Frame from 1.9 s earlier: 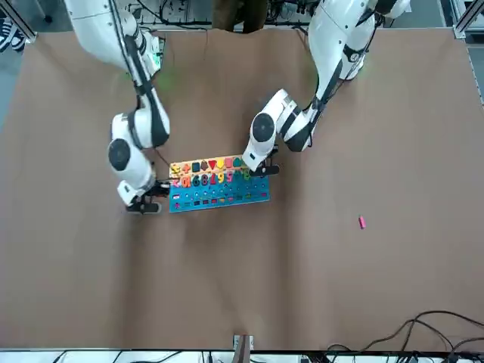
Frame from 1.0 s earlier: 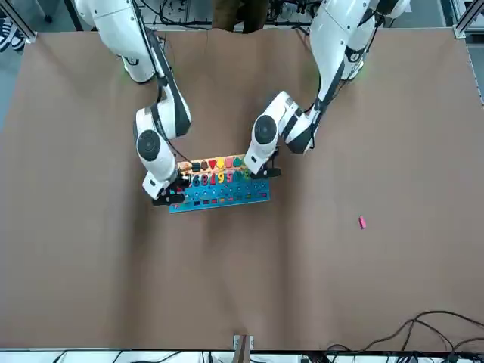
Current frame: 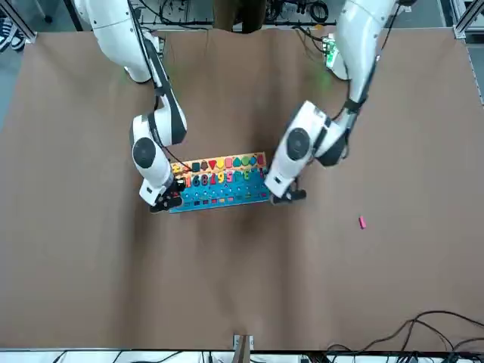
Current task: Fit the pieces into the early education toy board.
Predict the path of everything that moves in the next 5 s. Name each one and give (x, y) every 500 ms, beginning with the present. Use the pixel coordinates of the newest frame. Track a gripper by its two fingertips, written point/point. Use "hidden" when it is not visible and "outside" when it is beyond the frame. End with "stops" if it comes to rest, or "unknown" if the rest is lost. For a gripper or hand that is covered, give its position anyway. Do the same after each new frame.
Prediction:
right gripper: (279, 191)/(289, 191) (310, 204)/(320, 204) (342, 217)/(351, 218) (373, 229)/(383, 231) (363, 225)/(373, 228) (362, 225)/(372, 227) (363, 224)/(371, 226) (364, 224)/(370, 225) (365, 222)/(369, 223) (345, 206)/(350, 207) (299, 178)/(304, 178)

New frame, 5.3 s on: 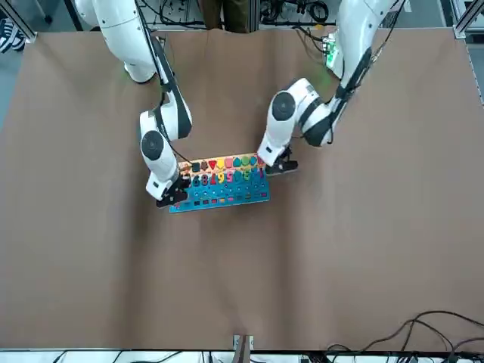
right gripper: (275, 163)/(279, 163) (266, 169)/(271, 169) (262, 172)/(266, 172) stops

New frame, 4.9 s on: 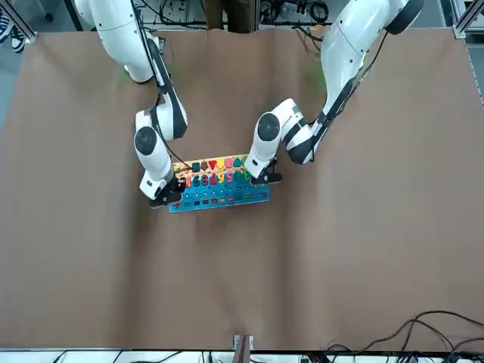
left gripper: (175, 191)/(176, 196) (178, 188)/(179, 192) (178, 187)/(179, 191) (177, 186)/(179, 192) (177, 185)/(179, 192) (172, 182)/(173, 191) (163, 179)/(165, 188) (155, 175)/(157, 185) (143, 173)/(144, 184) (126, 170)/(126, 183) (85, 165)/(86, 179)
right gripper: (260, 175)/(265, 175) (260, 177)/(265, 177) (260, 178)/(265, 178) (261, 178)/(265, 178) (261, 179)/(266, 179) (261, 179)/(267, 179) (261, 180)/(268, 180) (261, 180)/(269, 180) (302, 188)/(313, 188) (345, 190)/(360, 191) (396, 168)/(414, 169)

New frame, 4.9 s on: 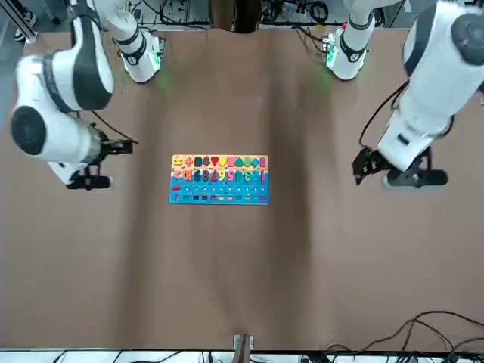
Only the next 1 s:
left gripper: (96, 167)/(97, 181) (42, 157)/(41, 171) outside
right gripper: (387, 174)/(405, 175) (431, 142)/(451, 144) (436, 138)/(457, 141)

